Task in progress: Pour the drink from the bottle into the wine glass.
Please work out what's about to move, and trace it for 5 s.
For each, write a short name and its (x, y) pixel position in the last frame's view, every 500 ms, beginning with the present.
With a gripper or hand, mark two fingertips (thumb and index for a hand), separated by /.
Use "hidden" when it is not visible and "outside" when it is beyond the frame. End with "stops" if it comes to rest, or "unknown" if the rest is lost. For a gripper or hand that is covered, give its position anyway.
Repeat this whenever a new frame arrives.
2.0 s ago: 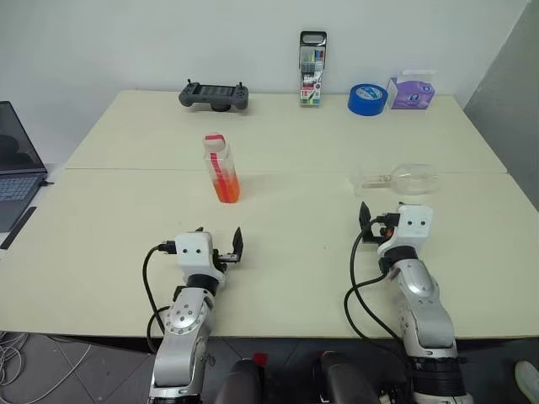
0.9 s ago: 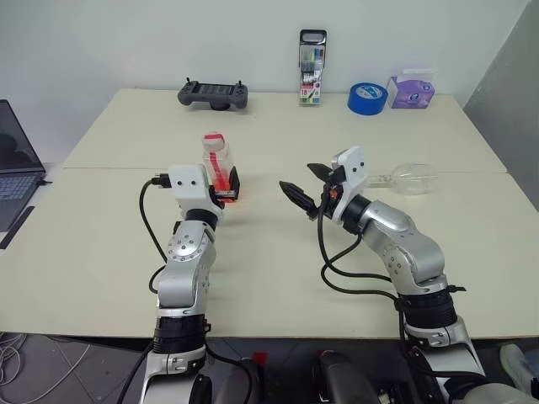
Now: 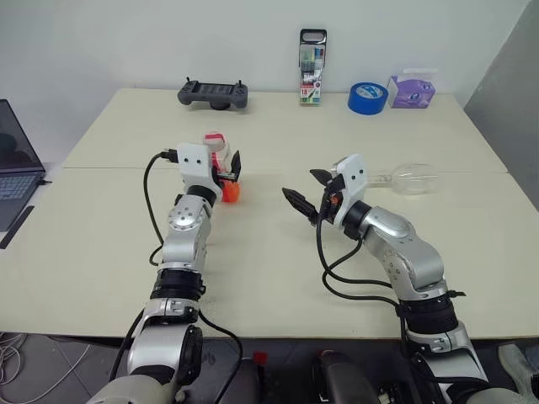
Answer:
clear bottle of orange drink: (222, 171) (223, 170) (257, 172) (291, 189) (297, 190) (302, 194) (309, 201) (316, 208) (310, 195) (312, 197) (321, 199)
bottle cap with red stripe: (214, 141) (216, 141) (251, 139) (295, 158) (301, 159) (306, 161) (312, 168) (319, 174) (314, 165) (318, 167) (328, 168)
left gripper: (202, 151)/(237, 150) (208, 150)/(234, 147) (242, 149)/(271, 150) (281, 167)/(307, 181) (287, 167)/(311, 180) (294, 171)/(317, 185) (304, 178)/(325, 194) (315, 184)/(334, 203) (307, 172)/(328, 189) (309, 173)/(330, 190) (321, 177)/(340, 194)
right gripper: (282, 188)/(309, 170) (280, 188)/(307, 169) (287, 141)/(322, 120) (281, 158)/(320, 140) (286, 160)/(315, 148) (288, 164)/(315, 148) (291, 174)/(317, 148) (294, 183)/(320, 147) (296, 166)/(332, 148) (299, 163)/(324, 155) (309, 173)/(323, 156)

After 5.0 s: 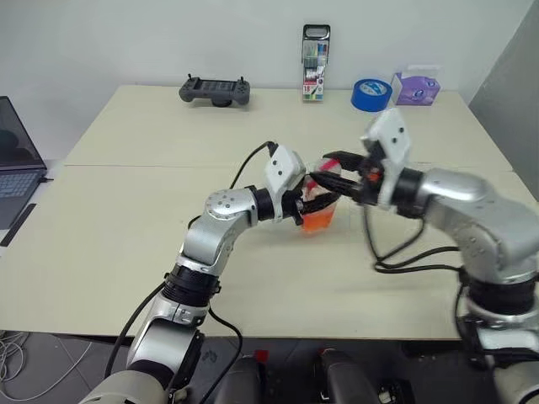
right gripper: (309, 173)/(323, 156) (317, 184)/(316, 162) (323, 178)/(336, 141) (304, 173)/(340, 147) (309, 162)/(341, 146) (309, 165)/(332, 149) (310, 169)/(322, 151) (309, 176)/(318, 152) (300, 178)/(317, 146) (302, 168)/(325, 136) (307, 165)/(334, 137)

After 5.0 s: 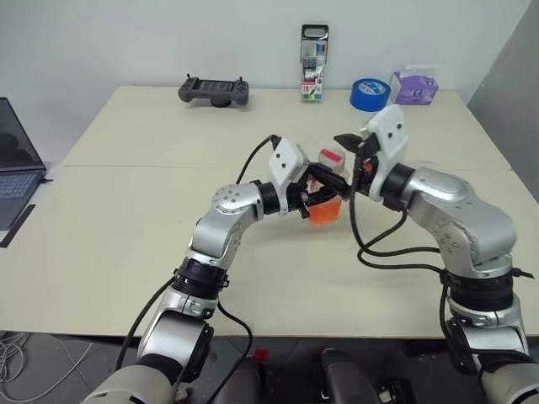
clear bottle of orange drink: (327, 191) (324, 190) (324, 190) (323, 189) (323, 180) (323, 185) (320, 187) (319, 188) (294, 168) (271, 156) (256, 147)
bottle cap with red stripe: (332, 159) (329, 159) (329, 159) (329, 158) (332, 144) (333, 151) (323, 153) (382, 148) (413, 212) (430, 232) (438, 232)
left gripper: (323, 169)/(342, 187) (319, 169)/(339, 188) (319, 169)/(339, 188) (319, 168)/(340, 186) (321, 157)/(343, 174) (321, 163)/(344, 181) (318, 166)/(340, 183) (316, 167)/(339, 183) (285, 147)/(312, 159) (260, 135)/(289, 144) (243, 128)/(273, 134)
right gripper: (307, 165)/(334, 137) (319, 175)/(347, 148) (307, 170)/(336, 147) (312, 164)/(337, 148) (315, 150)/(340, 136) (316, 159)/(340, 141) (306, 162)/(334, 135) (362, 152)/(397, 134) (397, 210)/(425, 203) (412, 232)/(441, 226) (422, 236)/(451, 228)

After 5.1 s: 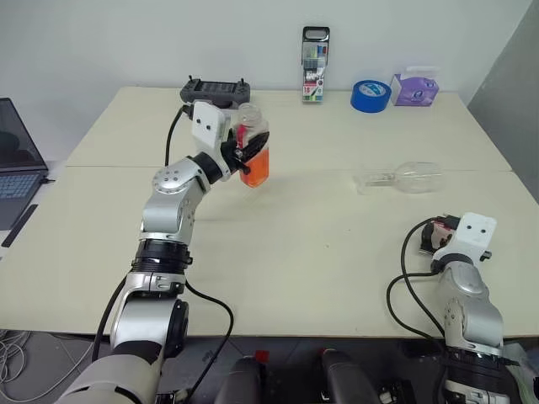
clear bottle of orange drink: (253, 146) (204, 150) (186, 165) (181, 167) (178, 167) (186, 167) (185, 169) (177, 172) (177, 171) (169, 173) (172, 172)
bottle cap with red stripe: (440, 231) (432, 231) hidden hidden hidden (435, 231) hidden hidden hidden (419, 224) (420, 225)
clear wine glass: (399, 178) (399, 178) (399, 178) (399, 178) (399, 178) (402, 179) (398, 179) (391, 178) (388, 165) (349, 110) (323, 131)
left gripper: (239, 126)/(269, 132) (187, 133)/(216, 132) (168, 149)/(196, 147) (164, 155)/(193, 153) (157, 174)/(193, 173) (189, 217)/(223, 222) (242, 223)/(271, 240) (281, 204)/(305, 229) (277, 202)/(302, 227) (255, 198)/(280, 221) (239, 199)/(265, 218)
right gripper: (424, 237)/(453, 229) (414, 228)/(452, 222) (366, 195)/(405, 187) (304, 191)/(334, 173) (289, 191)/(317, 173) (335, 182)/(367, 183) (370, 173)/(403, 185) (381, 165)/(408, 175) (378, 162)/(395, 163) (332, 125)/(345, 129) (311, 146)/(323, 148)
human hand: outside outside outside outside outside outside outside (14, 347)/(31, 355) (40, 322)/(52, 343) outside outside

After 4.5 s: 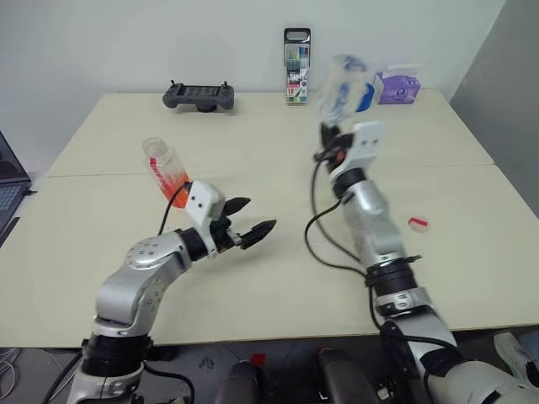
clear bottle of orange drink: (169, 173) (172, 172) (175, 171) (177, 170) (181, 169) (185, 167) (186, 167) (185, 167) (196, 149) (239, 90) (258, 98)
bottle cap with red stripe: (419, 224) (421, 225) (423, 226) (424, 226) (427, 228) (430, 229) (431, 230) (430, 229) (430, 229) (430, 229) hidden
clear wine glass: (339, 108) (322, 133) (304, 158) (297, 171) (300, 171) stops
left gripper: (251, 199)/(276, 221) (238, 199)/(264, 218) (224, 199)/(252, 216) (215, 199)/(244, 215) (181, 198)/(216, 204) (149, 181)/(188, 185) (150, 165)/(187, 171) (163, 154)/(195, 159) (183, 131)/(211, 137) (233, 76)/(260, 87) (261, 94)/(277, 91)
right gripper: (323, 124)/(336, 127) (310, 148)/(322, 150) (297, 172)/(309, 172) (281, 196)/(302, 186) (301, 210)/(328, 192) (314, 171)/(336, 143) (312, 152)/(332, 120) (310, 155)/(330, 124) (324, 160)/(347, 131) (371, 171)/(405, 151) (348, 188)/(385, 167)

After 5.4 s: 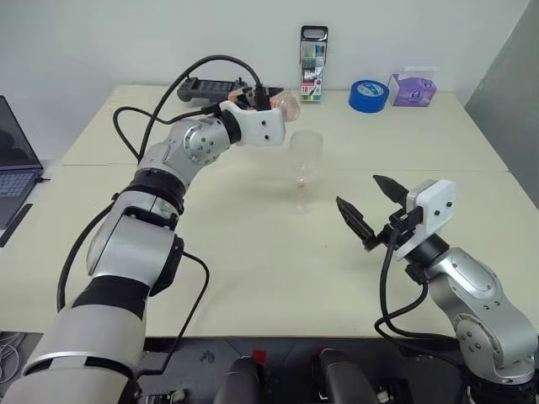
clear bottle of orange drink: (265, 103) (270, 98) (272, 95) (270, 93) (269, 88) (265, 88) (265, 91) (235, 106) (205, 154) (199, 164) (203, 165)
left gripper: (275, 107)/(284, 88) (284, 107)/(295, 88) (286, 104)/(297, 84) (286, 102)/(297, 83) (284, 96)/(296, 78) (279, 95)/(291, 81) (270, 84)/(288, 92) (224, 90)/(252, 97) (181, 129)/(214, 135) (173, 156)/(208, 163) (180, 163)/(208, 185)
right gripper: (336, 197)/(373, 175) (338, 195)/(375, 174) (339, 193)/(376, 173) (339, 192)/(377, 172) (339, 193)/(377, 173) (336, 191)/(373, 170) (328, 172)/(365, 152) (296, 175)/(329, 149) (262, 207)/(288, 179) (262, 208)/(286, 181) (328, 201)/(348, 174)

